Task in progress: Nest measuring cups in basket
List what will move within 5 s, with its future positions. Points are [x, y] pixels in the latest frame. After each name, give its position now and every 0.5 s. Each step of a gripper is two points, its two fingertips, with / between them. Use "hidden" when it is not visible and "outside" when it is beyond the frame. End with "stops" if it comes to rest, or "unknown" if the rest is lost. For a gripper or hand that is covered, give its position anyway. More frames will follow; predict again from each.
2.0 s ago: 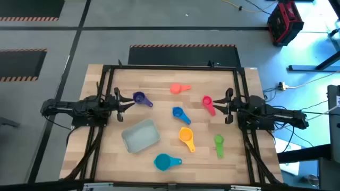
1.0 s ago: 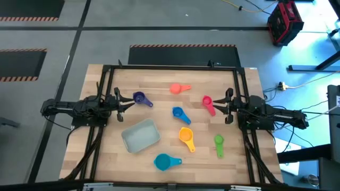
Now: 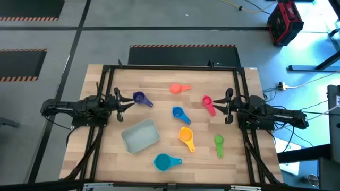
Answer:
robot's right gripper: [213, 106]/[213, 102] [213, 106]/[213, 102] [213, 106]/[213, 102] [213, 105]/[213, 101] [214, 99]/[214, 95] [213, 100]/[214, 95] [214, 101]/[216, 92] [216, 109]/[213, 98] [197, 130]/[193, 118] [186, 153]/[181, 141] [180, 162]/[177, 151]

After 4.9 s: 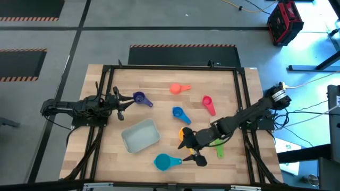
yellow measuring cup: [187, 138] [187, 138] [187, 140] [188, 143] [188, 143] stops
robot's right gripper: [182, 161]/[178, 149] [176, 159]/[175, 149] [176, 164]/[175, 155] [177, 168]/[176, 158] [177, 167]/[176, 158] [177, 166]/[176, 160] [177, 165]/[176, 159] [177, 164]/[176, 160] [176, 163]/[176, 161] [176, 162]/[176, 162] [174, 165]/[174, 164]

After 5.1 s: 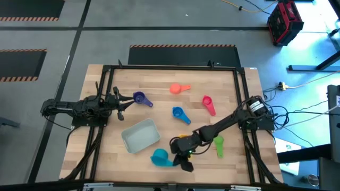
teal measuring cup: [161, 159] [152, 159] [147, 142] [143, 136] [142, 134] stops
robot's left gripper: [134, 98]/[135, 101] [134, 98]/[135, 101] [134, 98]/[135, 101] [134, 98]/[135, 101] [134, 98]/[135, 101] [134, 99]/[135, 102] [131, 102]/[130, 105] [139, 114]/[138, 118] [137, 126]/[137, 129] [136, 127]/[136, 130] [136, 124]/[137, 127]
robot's right gripper: [173, 165]/[173, 165] [166, 163]/[166, 162] [161, 145]/[161, 145] [157, 139]/[156, 139] [155, 138]/[154, 138] stops

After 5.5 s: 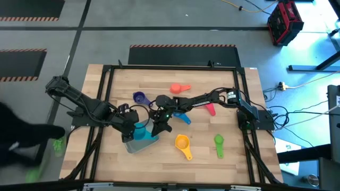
teal measuring cup: [141, 133] [140, 133] [139, 132] [138, 134] [136, 136] [135, 138] [138, 140] [140, 139] [141, 137] [141, 136] [140, 134]
robot's left gripper: [136, 124]/[136, 127] [136, 124]/[136, 127] [136, 125]/[136, 125] [135, 127]/[135, 127] [134, 129]/[134, 129] [134, 130]/[134, 130] [136, 132]/[136, 132] [138, 132]/[138, 132] [137, 131]/[137, 131] [134, 133]/[134, 133] [133, 133]/[134, 134]
robot's right gripper: [152, 137]/[151, 136] [149, 136]/[149, 135] [148, 135]/[148, 135] [151, 137]/[150, 137] [151, 133]/[150, 133] [155, 123]/[154, 123] [165, 123]/[163, 123] [178, 124]/[176, 123] stops

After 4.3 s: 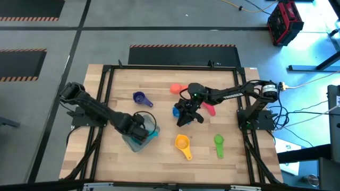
robot's left gripper: [136, 132]/[136, 132] [133, 133]/[134, 134] [134, 134]/[136, 135] [133, 134]/[136, 135] [132, 134]/[136, 136] [139, 130]/[142, 133] [163, 120]/[164, 125] [181, 111]/[181, 116] [192, 116]/[191, 122] [190, 130]/[189, 135] [187, 133]/[186, 138]
robot's right gripper: [179, 126]/[177, 125] [179, 126]/[177, 125] [179, 126]/[177, 125] [179, 126]/[177, 125] [179, 127]/[177, 126] [182, 131]/[180, 129] [194, 132]/[193, 131] [208, 133]/[206, 131] [213, 128]/[211, 126] stops

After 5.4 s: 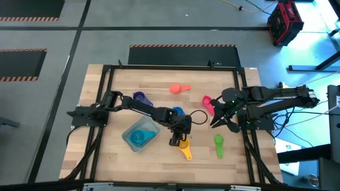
yellow measuring cup: [184, 146] [183, 145] [182, 146] [179, 145] [163, 140] [148, 134] [141, 134] [139, 136] stops
robot's left gripper: [184, 134]/[183, 139] [183, 135]/[183, 139] [182, 137]/[182, 137] [180, 135]/[180, 135] [160, 124]/[160, 124] [136, 129]/[137, 129] [131, 133]/[131, 133] [131, 134]/[132, 134] [130, 135]/[132, 135] [129, 135]/[134, 136] [131, 133]/[137, 133]
robot's right gripper: [212, 128]/[211, 126] [212, 129]/[211, 126] [209, 130]/[208, 128] [205, 124]/[204, 122] [198, 116]/[197, 113] [191, 110]/[191, 107] stops

